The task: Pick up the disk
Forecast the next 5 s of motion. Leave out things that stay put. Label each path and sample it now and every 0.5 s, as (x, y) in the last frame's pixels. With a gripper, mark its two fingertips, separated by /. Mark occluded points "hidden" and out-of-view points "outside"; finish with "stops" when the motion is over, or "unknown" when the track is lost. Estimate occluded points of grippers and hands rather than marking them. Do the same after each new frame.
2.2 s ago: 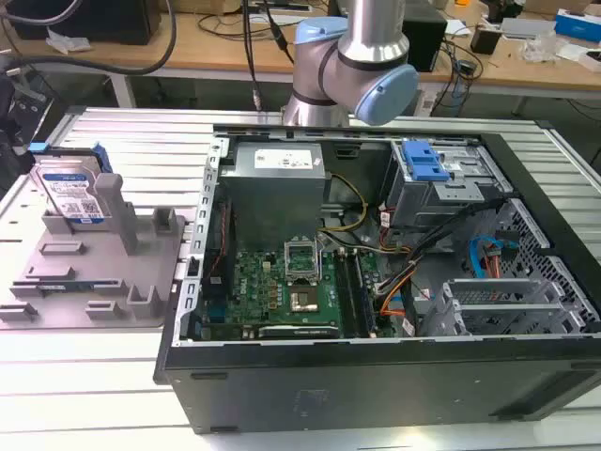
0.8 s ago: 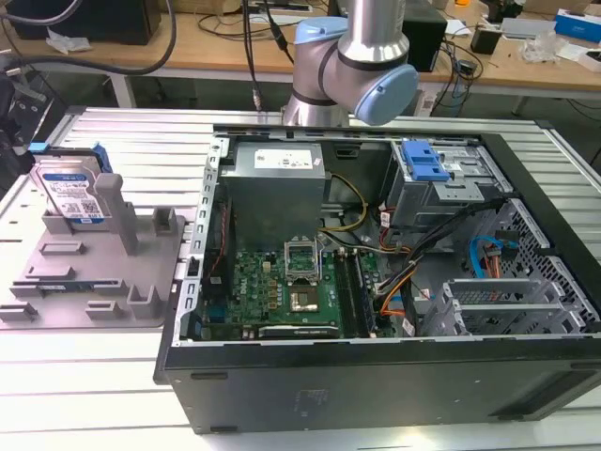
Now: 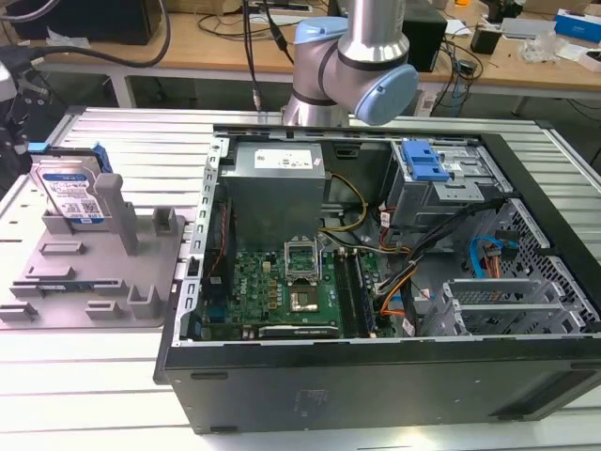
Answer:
robot gripper: (23, 175)/(30, 163) (24, 174)/(29, 161) (27, 173)/(30, 158) (33, 171)/(32, 153) (39, 167)/(36, 149) (44, 163)/(40, 147) (43, 163)/(40, 147) (41, 162)/(39, 147) (36, 162)/(37, 147) (33, 162)/(35, 147) (31, 162)/(34, 148)

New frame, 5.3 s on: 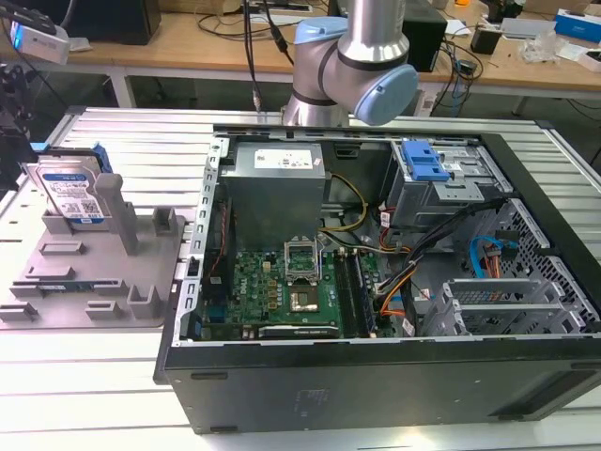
robot gripper: (29, 163)/(33, 148) (25, 162)/(32, 146) (21, 161)/(32, 144) (18, 160)/(31, 143) (17, 158)/(31, 142) (17, 157)/(32, 141) (19, 156)/(33, 140) (22, 157)/(36, 141) (26, 161)/(39, 144) (29, 164)/(41, 147) (31, 167)/(43, 149)

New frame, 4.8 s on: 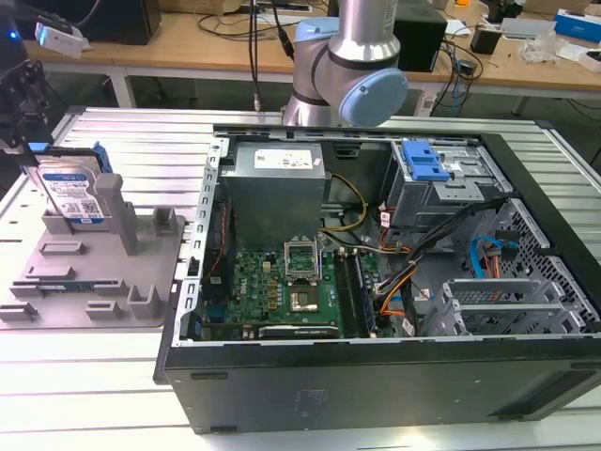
robot gripper: (30, 166)/(42, 148) (32, 168)/(43, 150) (33, 169)/(44, 151) (35, 170)/(45, 152) (36, 171)/(47, 154) (37, 172)/(48, 155) (39, 174)/(49, 155) (41, 175)/(50, 156) (42, 176)/(50, 159) (43, 177)/(50, 163) (43, 178)/(49, 165)

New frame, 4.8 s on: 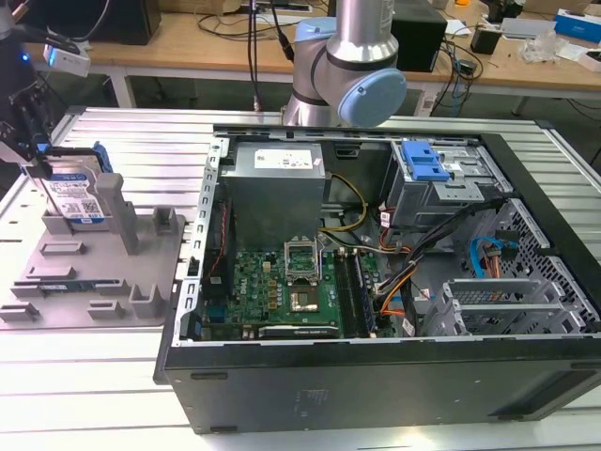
hard disk in blue caddy: (76, 189) (76, 189) (76, 189) (76, 187) (73, 182) (69, 173) (58, 150) (50, 132) (40, 112) (30, 92) (22, 73)
robot gripper: (43, 178)/(49, 165) (43, 178)/(49, 165) (43, 178)/(49, 165) (42, 175)/(47, 163) (38, 170)/(44, 158) (33, 161)/(39, 148) (19, 134)/(24, 122) (9, 115)/(14, 103) outside outside outside

